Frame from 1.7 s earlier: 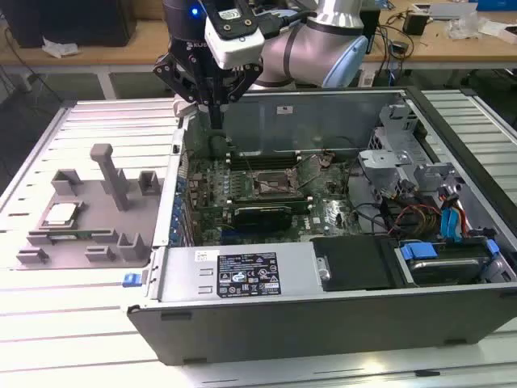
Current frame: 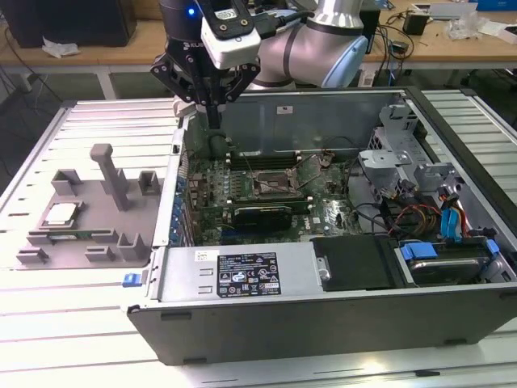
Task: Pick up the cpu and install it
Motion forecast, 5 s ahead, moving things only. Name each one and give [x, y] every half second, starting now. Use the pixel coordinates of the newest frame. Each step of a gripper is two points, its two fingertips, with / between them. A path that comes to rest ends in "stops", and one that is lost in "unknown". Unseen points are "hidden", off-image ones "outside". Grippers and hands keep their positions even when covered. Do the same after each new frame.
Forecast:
gripper: [217, 131]/[217, 131] [210, 132]/[210, 132] [200, 132]/[199, 132] [191, 132]/[190, 132] [185, 133]/[185, 133] [181, 133]/[181, 133] [176, 133]/[175, 133] [169, 133]/[169, 133] [161, 134]/[161, 134] [152, 134]/[152, 134] [146, 134]/[146, 134]

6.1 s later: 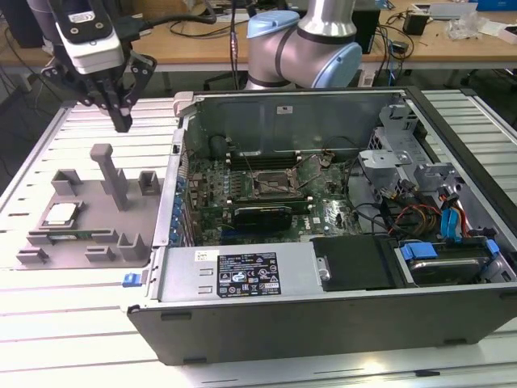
gripper: [127, 135]/[127, 135] [117, 136]/[116, 136] [110, 136]/[110, 136] [101, 136]/[101, 136] [94, 136]/[93, 136] [83, 137]/[82, 137] [74, 140]/[73, 140] [64, 150]/[64, 150] [62, 158]/[61, 158] stops

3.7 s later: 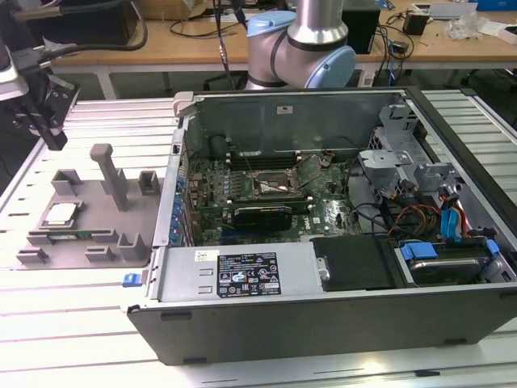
gripper: [62, 153]/[62, 153] [62, 160]/[61, 160] [62, 161]/[61, 161] [62, 161]/[62, 161] [62, 161]/[61, 161] [62, 162]/[62, 162] [63, 165]/[63, 165] [63, 165]/[63, 165] [63, 165]/[63, 165] [62, 165]/[62, 166] [57, 167]/[57, 167]

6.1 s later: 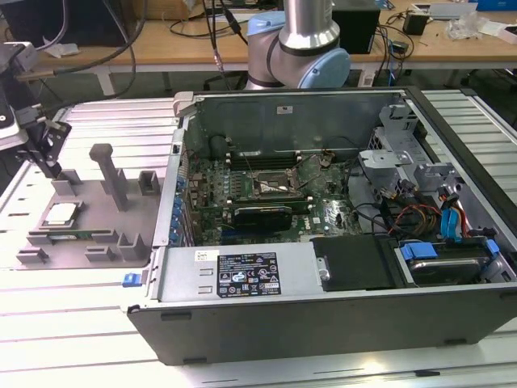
gripper: [57, 180]/[56, 180] [58, 185]/[57, 185] [59, 192]/[59, 192] [60, 197]/[59, 197] [59, 203]/[59, 203] [60, 209]/[59, 209] [60, 210]/[60, 210] [61, 211]/[60, 211] [61, 212]/[60, 212] [63, 212]/[59, 212] [69, 211]/[51, 212]

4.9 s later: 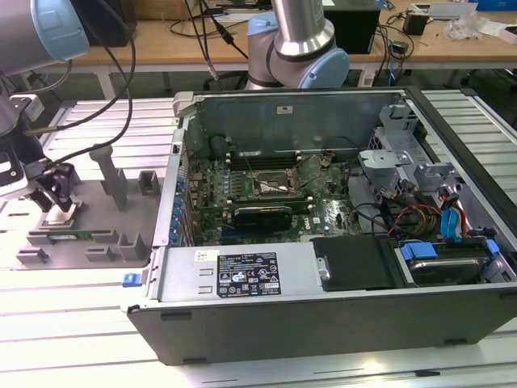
gripper: [66, 212]/[55, 212] [73, 211]/[47, 211] [75, 211]/[50, 212] [73, 212]/[49, 213] [73, 214]/[48, 215] [74, 215]/[50, 216] stops

